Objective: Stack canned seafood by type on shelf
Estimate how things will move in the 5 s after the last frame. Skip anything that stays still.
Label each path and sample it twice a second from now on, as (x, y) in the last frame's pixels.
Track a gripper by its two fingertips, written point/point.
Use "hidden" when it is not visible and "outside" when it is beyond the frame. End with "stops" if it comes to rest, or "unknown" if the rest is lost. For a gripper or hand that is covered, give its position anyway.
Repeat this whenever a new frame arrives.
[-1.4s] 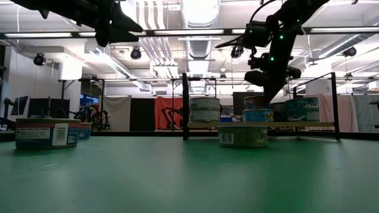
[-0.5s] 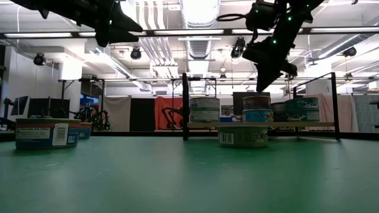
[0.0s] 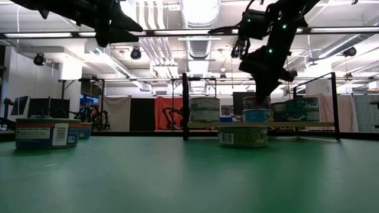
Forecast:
robot's left gripper: (139, 39)/(143, 31) (139, 41)/(142, 33) (139, 41)/(142, 33) (139, 41)/(142, 33) (141, 50)/(145, 40) (158, 42)/(159, 28) (172, 45)/(175, 27) (195, 58)/(202, 40) (205, 87)/(215, 70) (215, 106)/(228, 91) (214, 138)/(232, 121)
robot's right gripper: (258, 102)/(258, 102) (263, 109)/(263, 109) (270, 110)/(270, 110) (274, 109)/(274, 109) (267, 93)/(267, 93) (265, 63)/(265, 63) (292, 80)/(292, 80) (298, 102)/(298, 102) (290, 120)/(290, 120) (279, 129)/(279, 129) (271, 142)/(271, 142)

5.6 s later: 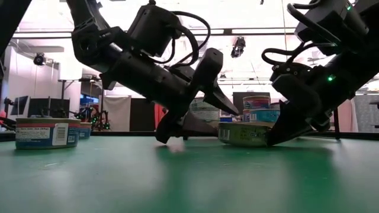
green seafood can: (243, 134) (249, 126) (253, 115) (257, 120) (255, 120) (253, 128) (250, 137) (250, 137) (250, 137) (254, 137) (257, 137)
robot's left gripper: (222, 130)/(238, 111) (230, 114)/(244, 93) (238, 96)/(251, 74) (241, 99)/(250, 77) (238, 101)/(249, 80) (221, 125)/(237, 109) (220, 126)/(237, 104) (224, 115)/(234, 99) (229, 110)/(229, 110) (229, 121)/(229, 121) (224, 133)/(224, 133)
robot's right gripper: (266, 144)/(266, 144) (267, 144)/(267, 144) (266, 141)/(267, 141) (265, 139)/(265, 139) (267, 142)/(267, 141) (265, 140)/(265, 140) (282, 140)/(282, 140) (286, 115)/(286, 116) (286, 128)/(289, 132) (273, 114)/(279, 124) (271, 121)/(279, 131)

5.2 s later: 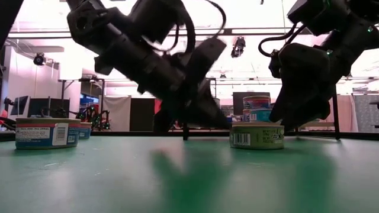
green seafood can: (257, 137) (257, 137) (256, 137) (254, 133) (253, 130) (251, 132) (251, 130) (251, 130) (250, 127) (250, 125) (256, 120)
robot's left gripper: (228, 128)/(228, 128) (238, 110)/(238, 110) (240, 126)/(240, 126) (235, 130)/(235, 130) (236, 129)/(236, 129) (236, 129)/(236, 129) (234, 130)/(234, 130) (234, 131)/(234, 131) (235, 129)/(235, 129) (237, 126)/(237, 126) (241, 104)/(246, 100)
robot's right gripper: (272, 121)/(279, 132) (272, 122)/(280, 132) (275, 124)/(284, 136) (265, 115)/(275, 130) (262, 112)/(273, 129) (253, 116)/(264, 135) (255, 118)/(268, 138) (254, 116)/(264, 134) (255, 117)/(263, 132) (254, 117)/(258, 126) (259, 110)/(261, 118)

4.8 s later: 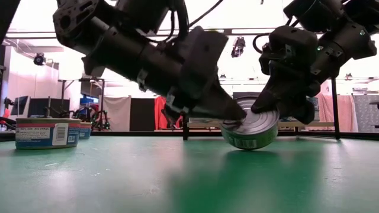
green seafood can: (250, 123) (267, 111) (264, 102) (248, 79) (245, 75) (244, 77) (241, 70) (232, 53) (230, 64) (233, 43) (235, 22)
robot's left gripper: (240, 118)/(242, 117) (229, 81)/(237, 72) (207, 52)/(206, 41) (220, 64)/(221, 48) (222, 68)/(223, 51) (220, 71)/(223, 54) (221, 56)/(218, 37) (223, 61)/(222, 45) (221, 63)/(221, 53) (221, 35)/(219, 20) (228, 12)/outside
robot's right gripper: (255, 115)/(259, 123) (268, 99)/(268, 106) (267, 91)/(265, 97) (248, 62)/(246, 66) (247, 62)/(245, 64) (249, 67)/(247, 70) (246, 61)/(245, 65) (237, 43)/(237, 49) (238, 31)/(238, 43) outside (255, 20)/outside

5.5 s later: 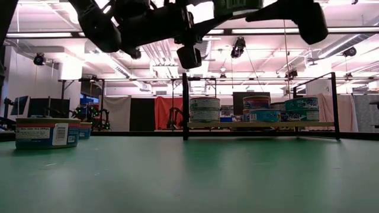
green seafood can: (238, 2) (249, 2) (261, 9) (253, 56) (245, 85) (240, 99) (239, 102) (238, 103) (240, 105) (241, 106) (240, 109)
robot's left gripper: (230, 10)/outside (231, 19)/outside outside (178, 11)/(178, 2) (171, 28)/(172, 22) (169, 29)/(171, 25) (169, 30)/(171, 26) (169, 30)/(171, 26) (169, 32)/(170, 28) (168, 34)/(170, 30) (169, 32)/(171, 27)
robot's right gripper: (246, 20)/outside (246, 13)/(243, 1) (270, 6)/(267, 2) (257, 63)/(256, 57) (248, 87)/(246, 81) (244, 101)/(242, 96) (243, 104)/(242, 98) (241, 105)/(240, 99) (241, 105)/(240, 99) (241, 107)/(240, 99) (236, 108)/(236, 100)

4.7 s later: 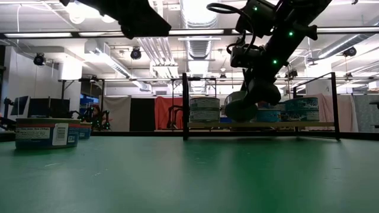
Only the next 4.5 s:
green seafood can: (241, 106) (239, 111) (237, 115) stops
robot's left gripper: (168, 34)/(170, 29) (169, 32)/(171, 27) (169, 32)/(171, 27) (169, 33)/(171, 28) (169, 33)/(171, 28) (169, 35)/(170, 30) (168, 35)/(170, 30) (167, 38)/(169, 32) (161, 30)/(162, 21) (81, 95)/(85, 90)
robot's right gripper: (240, 107)/(239, 99) (236, 108)/(237, 100) (233, 107)/(234, 99) (232, 81)/(234, 82) (241, 104)/(241, 104) (240, 109)/(240, 109) (237, 102)/(237, 102) (235, 77)/(235, 77) (231, 53)/(231, 53) (237, 53)/(237, 53)

